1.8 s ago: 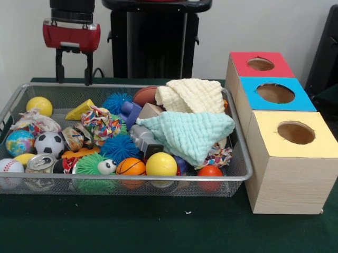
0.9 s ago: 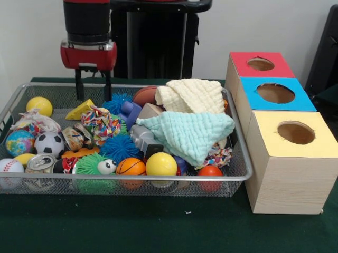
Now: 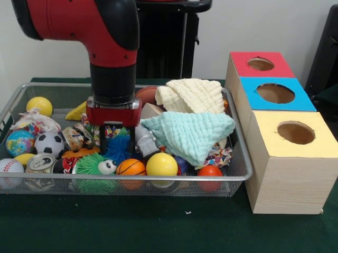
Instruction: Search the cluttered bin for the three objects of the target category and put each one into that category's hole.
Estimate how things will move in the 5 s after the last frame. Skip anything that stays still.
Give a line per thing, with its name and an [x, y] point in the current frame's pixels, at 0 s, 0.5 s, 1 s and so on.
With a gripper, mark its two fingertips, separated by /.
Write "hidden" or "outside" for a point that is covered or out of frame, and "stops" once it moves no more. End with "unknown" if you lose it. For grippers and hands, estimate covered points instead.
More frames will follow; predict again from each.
blue spiky ball: [119, 150] [116, 152] [113, 153] [113, 152] [106, 148] [90, 143] [78, 142] [70, 141] [61, 137] [46, 133] [43, 134]
green spiky ball with eyes: [96, 172] [95, 173] [94, 173] [94, 173] [93, 170] [92, 164] [92, 160] [87, 156] [77, 154] [73, 153] [73, 153]
small soccer ball: [49, 145] [49, 145] [49, 145] [49, 145] [49, 144] [47, 136] [44, 132] [47, 138] hidden [50, 113] [50, 113]
globe ball: [21, 143] [21, 143] [21, 143] [21, 143] [21, 143] [18, 141] [15, 141] [20, 139] [22, 131] [24, 120] [23, 118]
crumpled colorful paper: [101, 125] hidden hidden hidden hidden hidden hidden [80, 111] [81, 109] [85, 117] [86, 121]
crushed beige can: [77, 138] [75, 138] [74, 138] [74, 137] [73, 136] [70, 134] hidden hidden [66, 101] [70, 100] [72, 100]
gray toy figure with black base: [146, 141] [146, 144] [146, 146] [146, 146] [141, 147] [135, 148] [134, 149] [131, 152] stops
small orange basketball: [131, 173] [130, 175] [129, 176] [129, 175] [128, 174] [125, 172] [125, 172] [123, 174] stops
polka-dot wrapping paper: [35, 124] [35, 124] [35, 124] [35, 124] [35, 123] [31, 119] [27, 116] [27, 114] [25, 110] hidden hidden
green spiky ball: [113, 128] hidden hidden hidden hidden [102, 124] [96, 122] [95, 122] [97, 122] stops
gripper: [126, 154]/[106, 153] [118, 173]/[98, 172] [115, 176]/[96, 175] [105, 177]/[105, 177] [101, 169]/[100, 169] [78, 157]/[78, 157] [67, 156]/[67, 156] [59, 155]/[59, 155] [49, 151]/[48, 151] [33, 141]/[14, 138] [27, 132]/[8, 129]

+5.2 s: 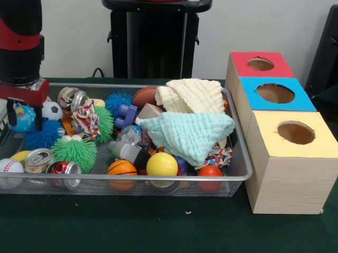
crumpled colorful paper: [86, 121] [86, 121] [86, 122] [95, 128] [99, 133] [97, 132] [92, 131] [81, 128] [80, 126] [75, 123] [80, 130]
gray toy figure with black base: [130, 153] [130, 153] [130, 153] [130, 153] [129, 153] [125, 152] [111, 151] [102, 151] [109, 152] [108, 151] [120, 150]
mint green cloth: [187, 134] [187, 134] [187, 134] [187, 134] [189, 134] [186, 133] [174, 132] [177, 135] stops
small orange basketball: [122, 175] [122, 175] [122, 175] [122, 175] [122, 175] [120, 175] [115, 175] [111, 175] [113, 175] [113, 175] [121, 175]
green spiky ball: [98, 124] [98, 124] [98, 124] [94, 121] [93, 121] [93, 121] [93, 121] [91, 122] [93, 120] [93, 120] [95, 124]
gripper: [31, 131]/[12, 127] [59, 129]/[41, 127] [85, 127]/[67, 126] [118, 132]/[99, 132] [152, 138]/[132, 139] [155, 135]/[137, 136] [132, 137]/[114, 136] [114, 135]/[96, 133] [103, 127]/[85, 125] [95, 127]/[77, 124] [89, 145]/[69, 142]

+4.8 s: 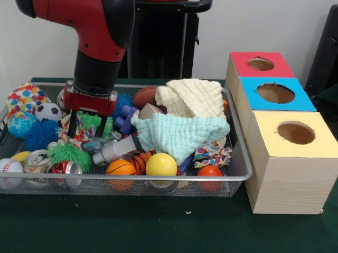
green spiky ball with eyes: [69, 156] [72, 155] [74, 154] [76, 152] [74, 154] [74, 154] [74, 154] [74, 154] [72, 155] [70, 157] [70, 157]
crumpled colorful paper: [75, 129] [87, 132] [90, 132] [93, 132] [91, 128] [91, 127] [91, 126] [88, 128] [81, 131] [75, 133] [75, 134]
gray toy figure with black base: [117, 150] [125, 150] stops
gripper: [92, 136]/[72, 134] [82, 157]/[62, 154] [88, 160]/[68, 158] [104, 153]/[86, 151] [122, 148]/[102, 145] [134, 146]/[114, 144] [133, 137]/[114, 134] [119, 128]/[100, 124] [106, 133]/[87, 129] [94, 143]/[75, 138] [94, 144]/[75, 139]

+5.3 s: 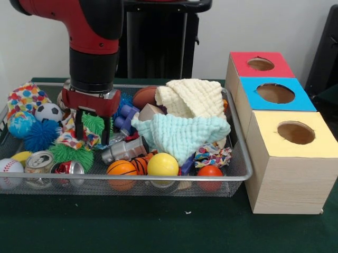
crumpled colorful paper: [77, 134] [84, 133] [86, 133] [86, 132] [86, 129] stops
gripper: [98, 143]/[79, 139] [108, 144]/[89, 140] [111, 144]/[92, 141] [113, 143]/[94, 140] [126, 133]/[106, 130] [133, 119]/[112, 116] [120, 122]/[100, 118] [112, 124]/[93, 120] [112, 124]/[93, 120] [113, 123]/[94, 119] [119, 122]/[99, 117]

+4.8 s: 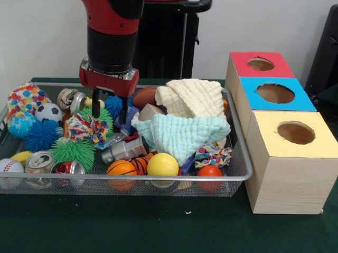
gripper: [114, 122]/[95, 117] [123, 123]/[104, 119] [130, 126]/[110, 121] [125, 130]/[106, 125] [119, 130]/[100, 125] [114, 133]/[94, 127] [110, 134]/[91, 128] [116, 133]/[96, 128] [121, 130]/[101, 124] stops

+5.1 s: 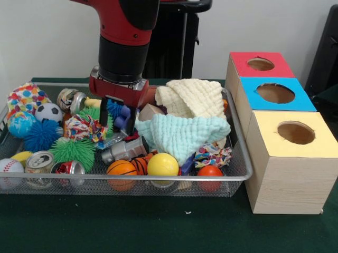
gripper: [123, 131]/[103, 126] [125, 131]/[106, 126] [129, 133]/[110, 128] [128, 138]/[110, 133] [128, 141]/[110, 136] [129, 141]/[111, 136] [131, 141]/[113, 136] [132, 140]/[114, 136] [129, 133]/[112, 129] [123, 131]/[105, 126] [123, 131]/[105, 127]

